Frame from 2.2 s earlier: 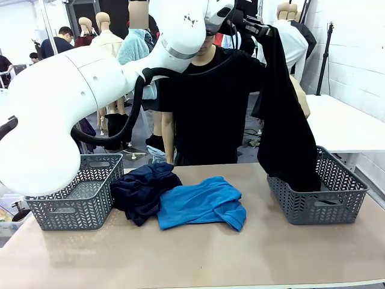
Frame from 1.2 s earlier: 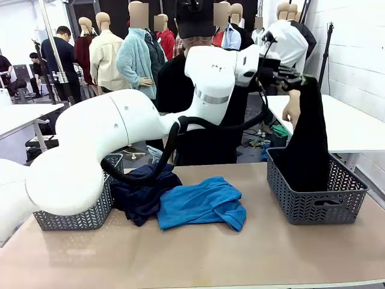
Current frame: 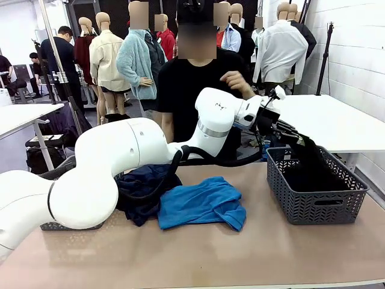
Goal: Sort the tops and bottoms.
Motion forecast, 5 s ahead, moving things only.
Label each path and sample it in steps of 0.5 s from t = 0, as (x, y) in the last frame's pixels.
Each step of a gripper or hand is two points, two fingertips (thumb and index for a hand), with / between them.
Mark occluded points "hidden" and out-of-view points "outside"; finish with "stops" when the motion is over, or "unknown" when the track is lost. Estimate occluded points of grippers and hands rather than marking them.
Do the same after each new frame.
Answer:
robot's left gripper: (314, 145)/(313, 141) (305, 158)/(305, 150) (302, 143)/(302, 132) (302, 138)/(301, 127) (302, 140)/(301, 129) (264, 108)/(260, 94) (203, 57)/(189, 42) (169, 62)/(147, 55) (159, 75)/(136, 71) (145, 77)/(121, 70) (76, 85)/(47, 81)

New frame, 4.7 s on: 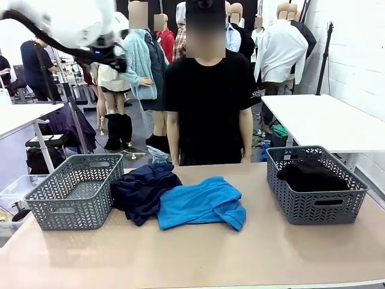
robot's left gripper: (112, 77)/(86, 71) (74, 100)/(46, 100) (71, 136)/(45, 136) (61, 136)/(34, 134) (63, 140)/(36, 138) stops
robot's right gripper: outside outside outside outside outside (361, 38)/(321, 47) (260, 109)/(238, 126) (257, 126)/(238, 142) (249, 120)/(231, 137) (187, 126)/(181, 142) (156, 156)/(151, 168)

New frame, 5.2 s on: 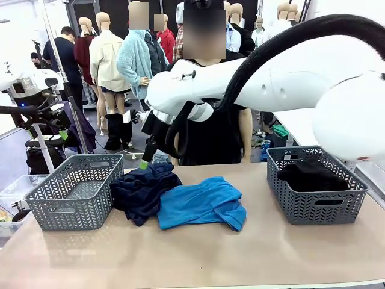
navy fleece garment: (146, 187) (146, 187) (146, 187) (146, 187) (146, 188) (146, 188) (147, 188) (147, 184) (151, 173) (157, 158) (170, 139)
robot's right gripper: (146, 155)/(140, 167) (146, 155)/(139, 167) (141, 166)/(132, 176) (146, 173)/(136, 183) (148, 178)/(137, 188) (144, 181)/(138, 186) (142, 183)/(141, 183) (143, 169)/(143, 170) (153, 122)/(152, 123) (165, 103)/(164, 104) (179, 56)/(177, 57)

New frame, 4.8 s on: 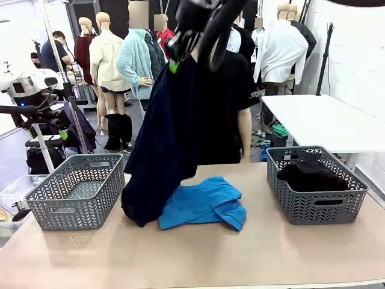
navy fleece garment: (163, 144) (181, 131) (194, 120) (190, 118) (186, 116) (184, 114) (187, 116) (186, 116) (187, 116) (186, 114) (194, 104)
robot's right gripper: (173, 72)/(172, 73) (182, 35)/(180, 35) (190, 25)/(188, 25) (186, 24)/(185, 24) (187, 24)/(185, 24) (187, 24)/(185, 24) (187, 24)/(185, 24) (187, 24)/(185, 24) (187, 24)/(185, 24) (187, 24)/(185, 24) (203, 8)/(201, 9)

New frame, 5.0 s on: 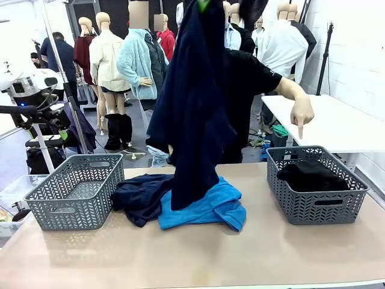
navy fleece garment: (194, 104) (271, 89) (347, 75) (349, 88) (332, 108) (314, 127) (312, 144) (311, 141) (312, 146) (314, 156) (316, 165)
robot's right gripper: (203, 8)/(201, 9) outside outside outside (358, 2)/(356, 3) (328, 52)/(326, 52) (326, 84)/(324, 83) (326, 73)/(324, 73) (330, 106)/(328, 106) (322, 141)/(320, 141) (323, 139)/(314, 138)

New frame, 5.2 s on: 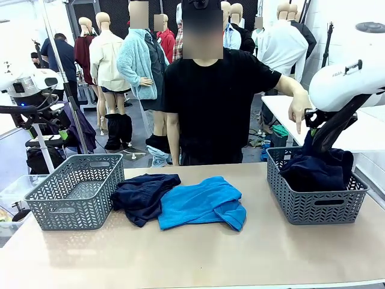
hand on the right: (291, 119)/(299, 134) (291, 118)/(299, 132) (290, 118)/(299, 130) (279, 125)/(288, 134) (240, 161)/(244, 166) outside outside outside outside outside outside
robot's left gripper: (63, 139)/(36, 137) (63, 139)/(36, 137) (63, 139)/(36, 137) (63, 139)/(36, 137) (63, 139)/(36, 137) (82, 138)/(57, 134) (109, 146)/(90, 140) (118, 153)/(101, 146) (130, 156)/(115, 148) (179, 166)/(169, 155) (186, 169)/(177, 158)
robot's right gripper: (329, 136)/(312, 135) (341, 125)/(310, 124) (342, 121)/(310, 121) (342, 122)/(310, 121) (346, 121)/(314, 120) outside/(368, 120) outside outside stops

